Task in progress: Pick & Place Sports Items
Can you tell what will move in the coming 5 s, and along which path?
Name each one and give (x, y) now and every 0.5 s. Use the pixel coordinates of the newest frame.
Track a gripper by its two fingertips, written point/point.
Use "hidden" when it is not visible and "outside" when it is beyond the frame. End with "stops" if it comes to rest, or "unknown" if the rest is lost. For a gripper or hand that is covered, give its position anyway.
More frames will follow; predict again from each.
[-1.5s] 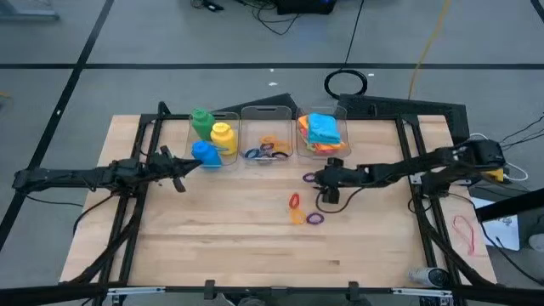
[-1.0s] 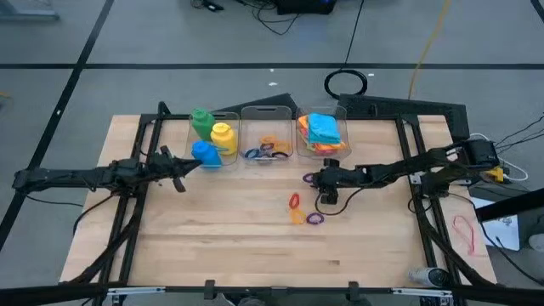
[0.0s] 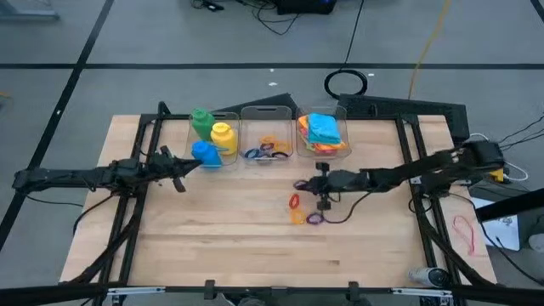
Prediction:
purple hair tie: (302, 185) (285, 166) (269, 146) stops
purple hair tie: (314, 218) (314, 218) (314, 218) (314, 218) (314, 218) (314, 218) (314, 218) (314, 214) (314, 210) (317, 206) (308, 200)
right gripper: (297, 186)/(297, 189) (282, 166)/(282, 168) (268, 145)/(268, 148) (271, 141)/(270, 152) (285, 172)/(288, 187) (299, 197)/(305, 212) (313, 206)/(318, 216) (312, 205)/(316, 212) (311, 204)/(314, 207) (313, 201)/(315, 204) (304, 196)/(306, 198)

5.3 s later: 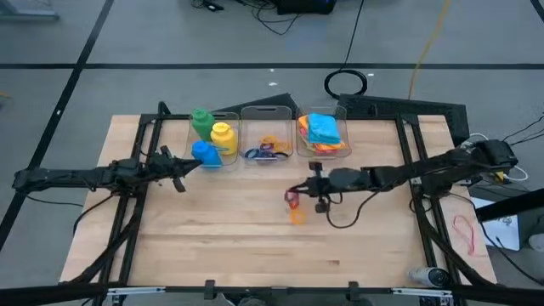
purple hair tie: (292, 196) (277, 153) (270, 150) stops
red hair tie: (294, 201) (294, 201) (294, 201) (294, 201) (294, 201) (294, 201) (294, 201) hidden hidden hidden (322, 189)
right gripper: (288, 190)/(289, 191) (277, 147)/(277, 150) (273, 142)/(273, 145) (279, 136)/(271, 144) (283, 149)/(276, 161) (285, 173)/(282, 185) (289, 192)/(288, 203) (297, 190)/(298, 197) (306, 187)/(307, 190) (318, 185)/(319, 189) (320, 187)/(321, 190)

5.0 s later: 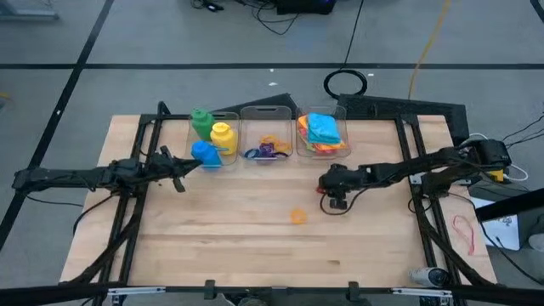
red hair tie: (322, 189) (318, 189) (286, 171) (274, 151) (273, 150) (273, 154) stops
orange hair tie: (298, 216) (298, 216) (298, 216) (298, 216) (298, 216) (298, 216) (298, 216) (298, 216) (298, 212) (298, 206) (280, 177)
right gripper: (320, 187)/(321, 190) (317, 188)/(318, 190) (286, 170)/(286, 173) (274, 150)/(274, 153) (273, 140)/(272, 148) (278, 154)/(278, 166) (286, 180)/(287, 193) (293, 202)/(295, 213) (294, 202)/(296, 209) (296, 200)/(297, 202) (274, 169)/(274, 172)

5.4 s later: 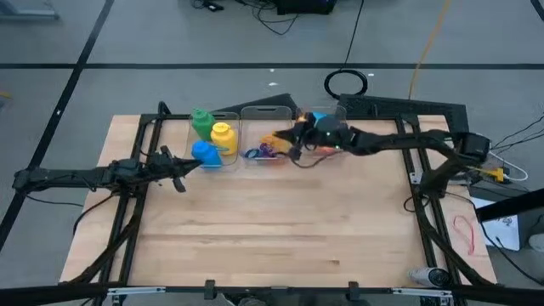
right gripper: (273, 133)/(273, 135) (280, 130)/(274, 139) (307, 126)/(298, 142) (344, 125)/(335, 144) (370, 129)/(361, 149) (359, 140)/(350, 157) (358, 140)/(348, 154) (362, 140)/(352, 153) (367, 139)/(356, 153) stops

